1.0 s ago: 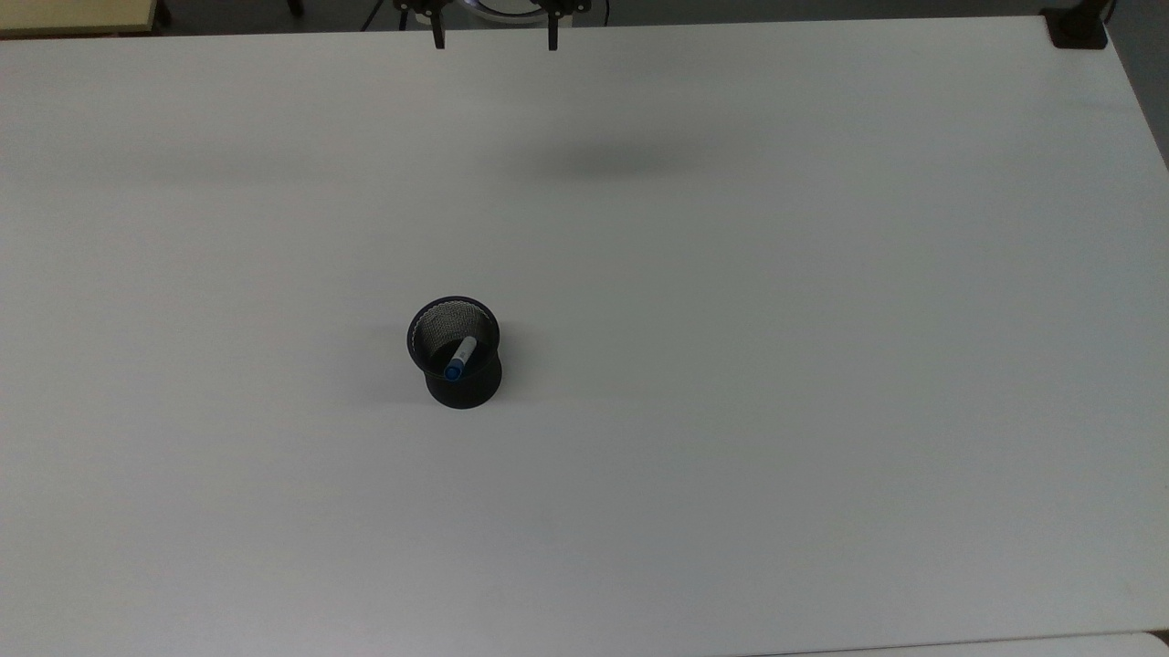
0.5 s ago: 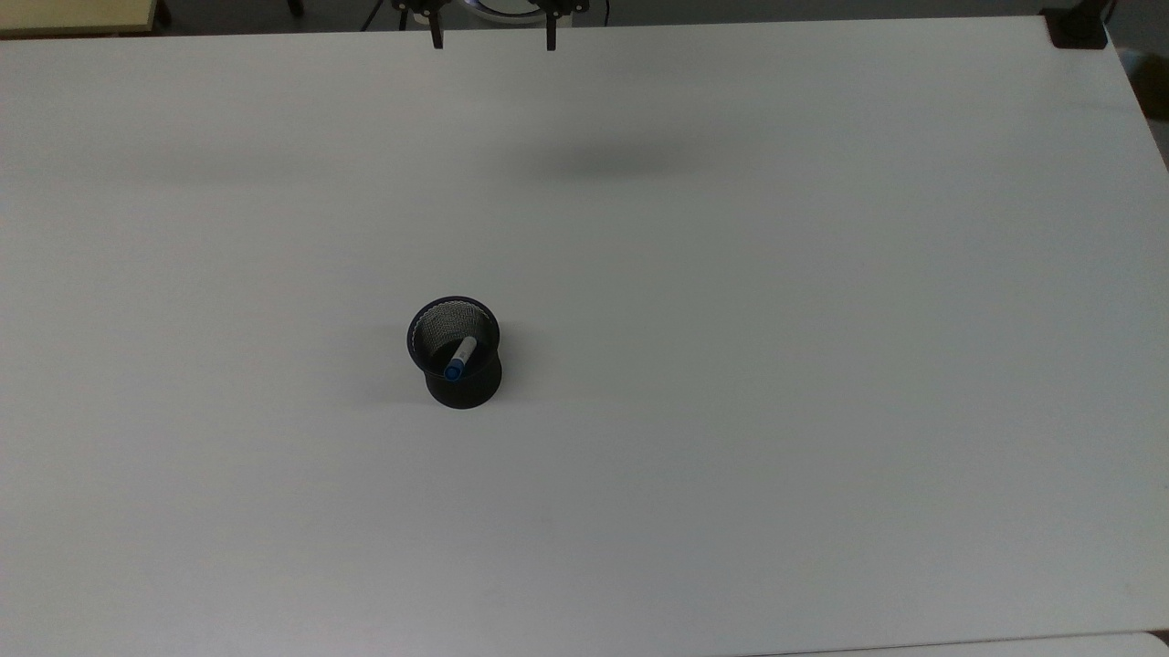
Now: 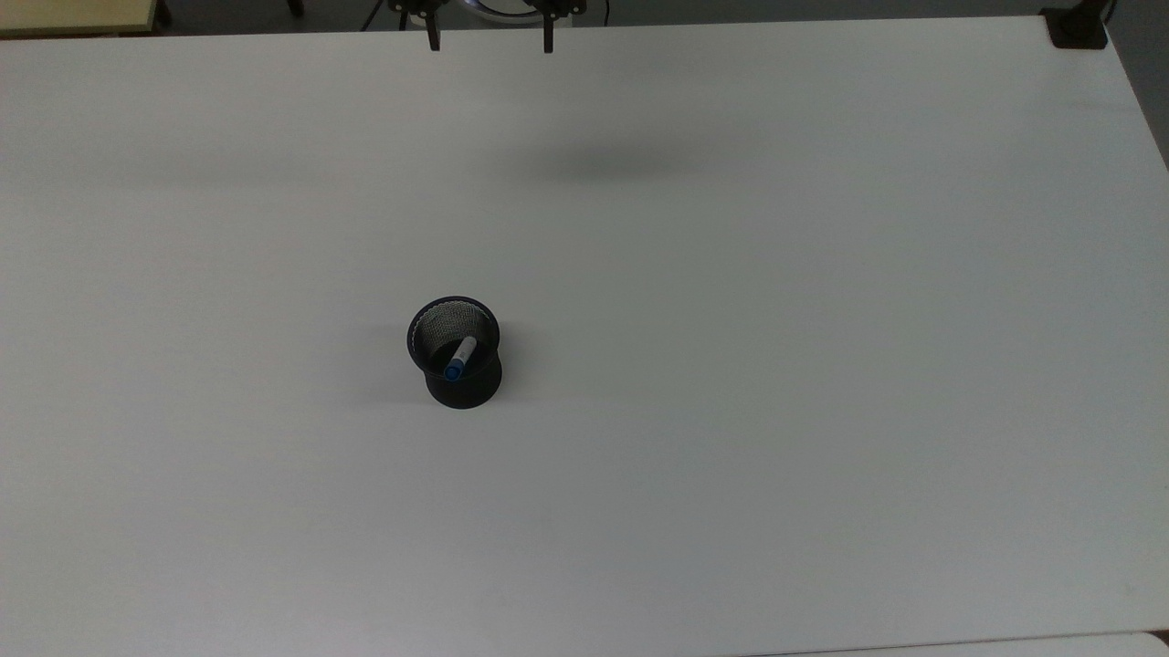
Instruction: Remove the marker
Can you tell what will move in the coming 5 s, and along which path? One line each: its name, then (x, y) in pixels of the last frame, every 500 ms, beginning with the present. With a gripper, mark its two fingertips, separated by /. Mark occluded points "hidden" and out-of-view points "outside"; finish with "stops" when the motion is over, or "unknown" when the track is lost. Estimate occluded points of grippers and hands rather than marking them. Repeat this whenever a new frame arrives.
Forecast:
white marker with blue cap: (462, 356) (462, 356) (462, 356) (462, 356) (462, 356) (461, 356) (456, 354) (447, 326) (472, 265) (587, 260) (601, 308)
gripper: (441, 44)/(544, 46) (369, 95)/(472, 105) (359, 229)/(459, 238) (375, 333)/(469, 342) (416, 373)/(498, 377) (440, 388)/(474, 390) (444, 389)/(462, 390) (424, 368)/(444, 369) (462, 281)/(483, 282) (586, 284)/(604, 282) (594, 337)/(618, 335)

